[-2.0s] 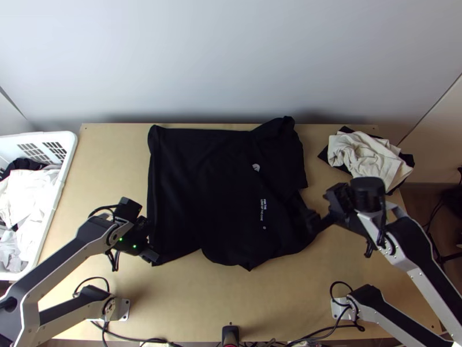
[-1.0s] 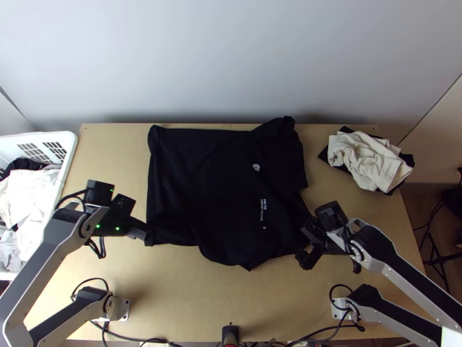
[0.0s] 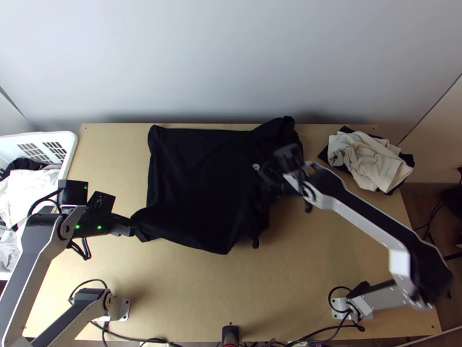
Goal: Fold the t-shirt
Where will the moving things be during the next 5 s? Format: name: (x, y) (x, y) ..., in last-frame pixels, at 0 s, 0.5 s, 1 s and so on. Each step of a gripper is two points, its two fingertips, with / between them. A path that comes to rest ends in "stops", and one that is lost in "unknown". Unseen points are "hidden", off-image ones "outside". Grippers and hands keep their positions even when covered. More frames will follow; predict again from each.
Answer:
black t-shirt: (216, 182) (215, 183) (215, 183) (215, 183) (215, 183) (216, 184) (222, 193) (227, 205) (227, 214) (227, 221) (227, 222)
robot's left gripper: (131, 223)/(131, 223) (131, 227)/(131, 227) (132, 229)/(132, 229) (133, 231)/(133, 231) (133, 232)/(133, 232) (131, 232)/(131, 232) (129, 247)/(129, 247) (127, 263)/(127, 263) (124, 258)/(124, 258) (124, 255)/(128, 257) (117, 214)/(133, 222)
robot's right gripper: (257, 185)/(257, 185) (240, 190)/(246, 184) (257, 201)/(269, 190) (258, 223)/(268, 212) (254, 223)/(260, 216) (266, 222)/(267, 222) (295, 256)/(295, 256) (305, 292)/(305, 292) (304, 317)/(304, 317) (301, 323)/(303, 313) (280, 280)/(291, 258)

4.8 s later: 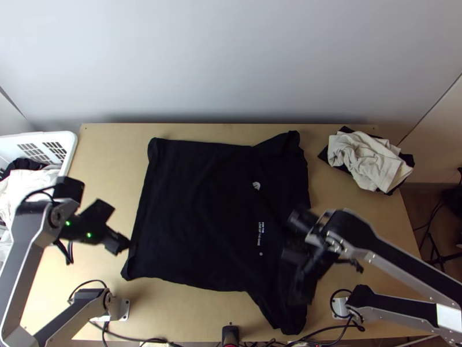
robot's left gripper: (118, 238)/(133, 247) (120, 174)/(138, 178) (132, 142)/(150, 145) (146, 142)/(162, 145) (156, 143)/(161, 144) (156, 141)/(156, 141) (155, 137)/(155, 137) (156, 138)/(156, 138) (156, 137)/(156, 137) (154, 136)/(154, 136) (144, 125)/(144, 125)
robot's right gripper: (288, 308)/(295, 285) (278, 245)/(293, 228) (279, 223)/(298, 208) (285, 202)/(305, 189) (292, 174)/(313, 164) (287, 146)/(307, 138) (279, 144)/(298, 137) (282, 138)/(301, 132) (291, 138)/(309, 134) (296, 135)/(296, 135) (298, 115)/(298, 115)

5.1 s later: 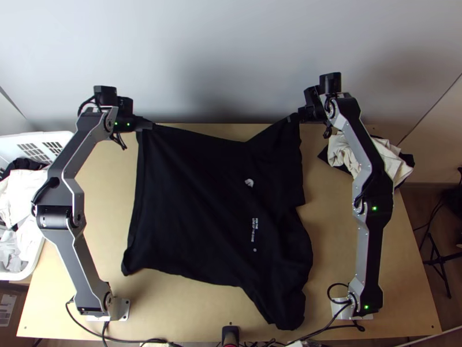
black t-shirt: (222, 214) (221, 214) (221, 218) (221, 227) (221, 231) stops
robot's left gripper: (142, 122)/(142, 122) (142, 132)/(142, 132) (135, 141)/(135, 141) (131, 164)/(131, 164) (129, 188)/(129, 188) (131, 209)/(131, 209) (127, 214)/(136, 215) (119, 232)/(138, 239) (120, 253)/(135, 260) (121, 257)/(133, 261) (127, 252)/(127, 252)
robot's right gripper: (298, 112)/(298, 112) (295, 115)/(295, 115) (302, 138)/(302, 138) (307, 173)/(307, 173) (303, 220)/(303, 220) (306, 243)/(306, 243) (298, 251)/(311, 239) (296, 242)/(316, 224) (296, 253)/(314, 233) (294, 272)/(308, 247) (296, 307)/(300, 276)

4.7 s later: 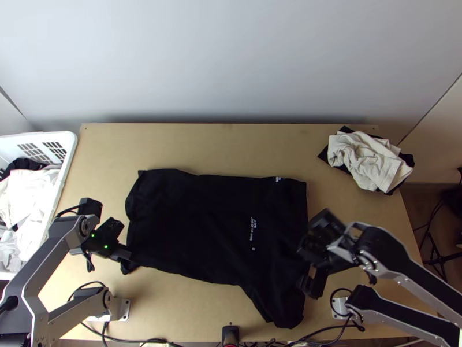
black t-shirt: (222, 233) (222, 233) (222, 233) (221, 233) (220, 229) (219, 219) (218, 209) (217, 203) (218, 196) stops
robot's left gripper: (126, 258)/(128, 258) (126, 249)/(126, 249) (125, 246)/(125, 246) (124, 246)/(124, 246) (123, 243)/(123, 243) (120, 232)/(120, 232) (116, 203)/(116, 203) (118, 180)/(118, 180) (128, 160)/(128, 160) (136, 162)/(137, 162) (130, 163)/(146, 166)
robot's right gripper: (294, 287)/(305, 259) (299, 316)/(300, 284) (290, 325)/(287, 292) (279, 324)/(278, 299) (279, 293)/(279, 293) (284, 251)/(285, 251) (290, 216)/(290, 215) (291, 184)/(291, 184) (292, 170)/(292, 170) (293, 173)/(293, 173) (282, 176)/(300, 164)

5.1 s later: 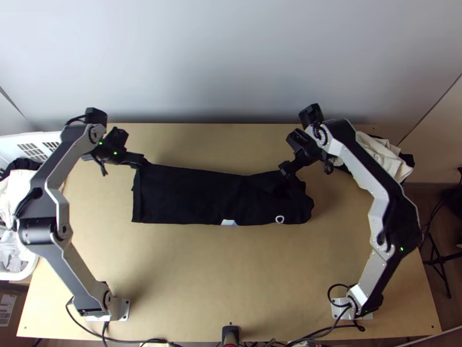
black t-shirt: (221, 197) (221, 197) (221, 197) (221, 196) (221, 194) (224, 192) (237, 191) (250, 191) (261, 194) (263, 197) (263, 198)
robot's left gripper: (128, 164)/(145, 167) (125, 175)/(143, 179) (132, 183)/(149, 186) (139, 190)/(154, 192) (151, 189)/(153, 189) (162, 173)/(163, 173) (192, 165)/(193, 165) (231, 165)/(233, 166) (267, 179)/(269, 180) (273, 187)/(285, 193) (231, 165)/(246, 169)
robot's right gripper: (281, 174)/(300, 161) (264, 185)/(282, 166) (251, 213)/(264, 191) (249, 207)/(263, 186) (245, 207)/(259, 188) (246, 213)/(260, 195) (257, 193)/(273, 174) (286, 191)/(306, 172) (307, 199)/(330, 182) (316, 204)/(338, 189) (285, 191)/(303, 173)

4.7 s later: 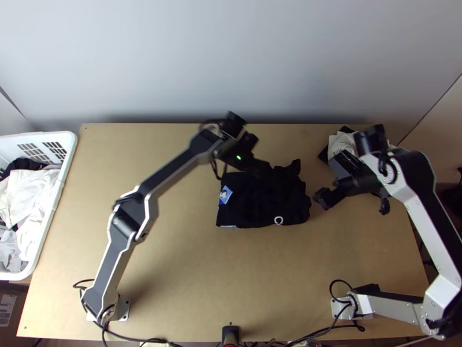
black t-shirt: (263, 197) (263, 198) (263, 199) (263, 199) (263, 199) (263, 199) (263, 199) (264, 199) (267, 196) (270, 193) (286, 183)
robot's left gripper: (263, 174)/(277, 179) (220, 172)/(235, 176) (225, 184)/(240, 189) (232, 188)/(247, 194) (237, 193)/(251, 199) (236, 194)/(250, 200) (227, 175)/(243, 182) (195, 168)/(212, 176) (172, 172)/(189, 181) (164, 179)/(181, 188) (148, 180)/(165, 188)
robot's right gripper: (311, 201)/(333, 185) (267, 191)/(284, 173) (298, 213)/(314, 198) (292, 200)/(309, 182) (277, 214)/(292, 198) (295, 225)/(310, 210) (284, 216)/(297, 191) (257, 226)/(263, 199) (256, 224)/(262, 199) (259, 208)/(260, 205) (275, 178)/(276, 176)

